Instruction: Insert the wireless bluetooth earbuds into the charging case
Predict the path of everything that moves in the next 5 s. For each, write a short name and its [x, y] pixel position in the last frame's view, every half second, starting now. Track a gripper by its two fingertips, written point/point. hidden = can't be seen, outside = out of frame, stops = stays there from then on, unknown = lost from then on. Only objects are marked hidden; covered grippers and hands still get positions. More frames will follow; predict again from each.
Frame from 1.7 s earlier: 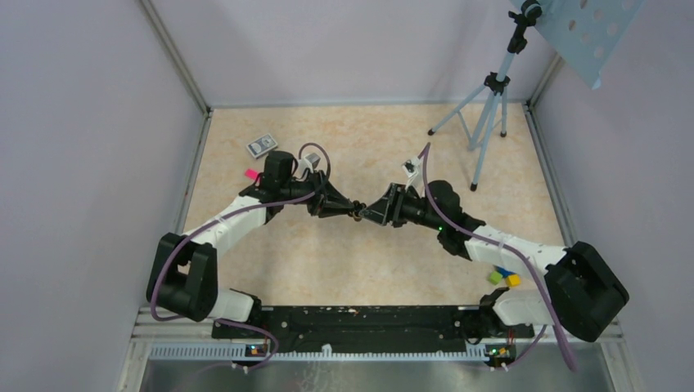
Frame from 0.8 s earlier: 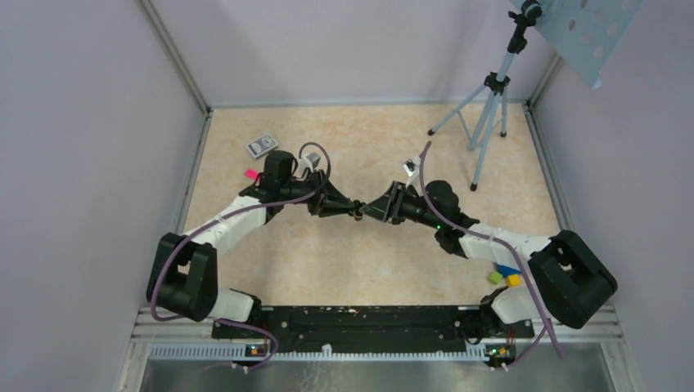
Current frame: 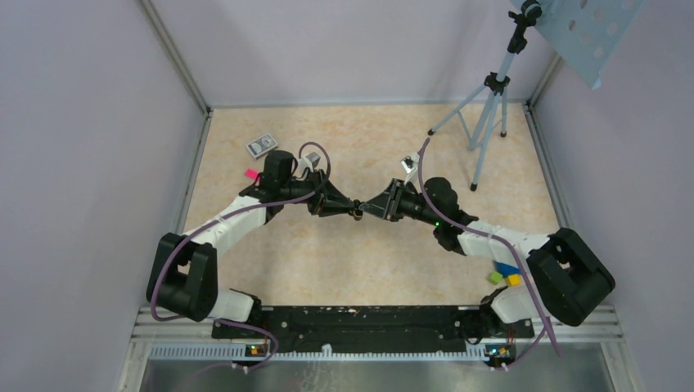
robot's right gripper: [360, 205]/[362, 205] [367, 199]/[369, 198] [362, 205]/[365, 204] [363, 206]/[366, 205] [357, 208]/[360, 207] [359, 209]/[363, 208] [359, 211]/[362, 209] [356, 212]/[359, 210] [355, 214]/[358, 212] [345, 220]/[351, 216] [346, 219]/[355, 213]

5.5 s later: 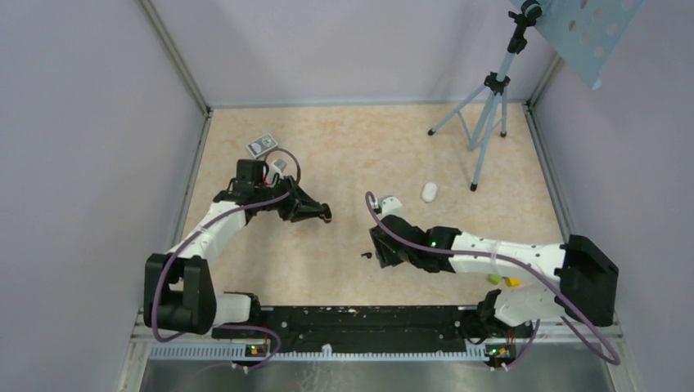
black charging case: [325, 213] [326, 217] [326, 218] [326, 219] [326, 219] [330, 221] [338, 221] [333, 216] [327, 214] [323, 213] [321, 213]
black earbud: [367, 256] [367, 256] hidden hidden hidden hidden [365, 227] [360, 228] hidden hidden hidden
robot's right gripper: [378, 253]/[390, 248] [371, 250]/[382, 252] [368, 254]/[376, 257] [364, 253]/[370, 255] [367, 253]/[368, 254] [370, 232]/[372, 232] [374, 222]/[380, 221] [365, 230]/[378, 228] [358, 230]/[371, 229] [357, 230]/[365, 230] [339, 230]/[347, 230]

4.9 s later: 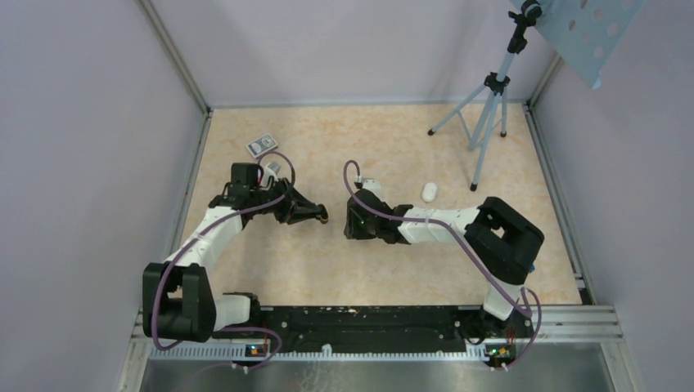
black charging case: [322, 213] [317, 212] [317, 216] [317, 217] [317, 217] [317, 217] [318, 217] [327, 209] [333, 199] [334, 192] [333, 189]
black earbud: hidden hidden hidden hidden hidden hidden hidden [345, 191] [340, 187] [334, 184] [330, 185]
robot's left gripper: [316, 213]/[319, 209] [311, 212]/[314, 208] [311, 215]/[314, 211] [311, 216]/[314, 212] [312, 216]/[314, 212] [312, 216]/[314, 212] [312, 216]/[315, 212] [323, 215]/[325, 211] [327, 198]/[327, 192] [327, 190]/[327, 185] [327, 188]/[327, 183]
robot's right gripper: [345, 232]/[354, 231] [340, 222]/[348, 218] [351, 222]/[356, 215] [352, 232]/[355, 223] [354, 227]/[355, 223] [355, 227]/[357, 222] [357, 223]/[358, 222] [348, 196]/[350, 195] [340, 181]/[342, 180] [332, 182]/[333, 181] [330, 182]/[332, 181]

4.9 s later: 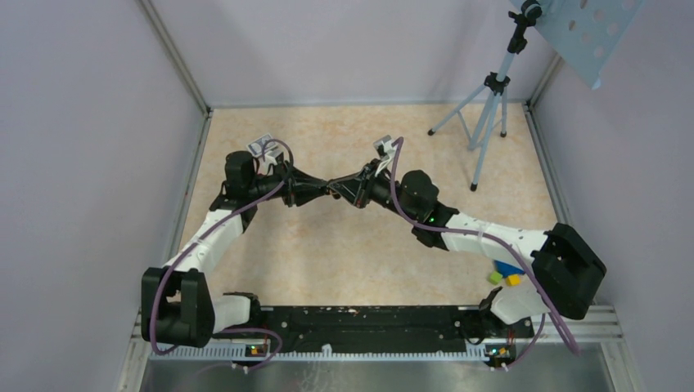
robot's right gripper: [330, 182]/[332, 181] [330, 182]/[331, 181] [331, 184]/[332, 183] [335, 186]/[336, 185] [333, 186]/[334, 185] [332, 188]/[333, 186] [334, 191]/[335, 190] [334, 194]/[339, 190] [342, 195]/[352, 188] [342, 213]/[353, 204] [329, 204]/[342, 194]

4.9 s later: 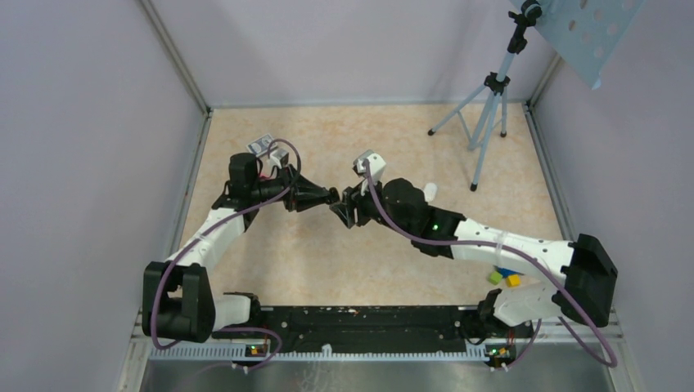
black charging case: [334, 197] [334, 197] [334, 196] [334, 196] [335, 196] [338, 201] [342, 208] [342, 210] stops
robot's left gripper: [328, 197]/[329, 192] [328, 197]/[329, 193] [328, 197]/[329, 192] [328, 196]/[329, 191] [328, 196]/[329, 191] [328, 197]/[329, 192] [335, 207]/[338, 203] [335, 208]/[338, 204] [335, 207]/[338, 203] [335, 207]/[338, 203] [336, 212]/[339, 209]
robot's right gripper: [331, 205]/[344, 195] [332, 203]/[346, 194] [335, 202]/[349, 193] [341, 200]/[356, 192] [343, 196]/[358, 188] [344, 199]/[358, 190] [353, 208]/[364, 201] [341, 219]/[352, 214] [336, 216]/[343, 213] [340, 213]/[341, 213] [343, 212]/[344, 212]

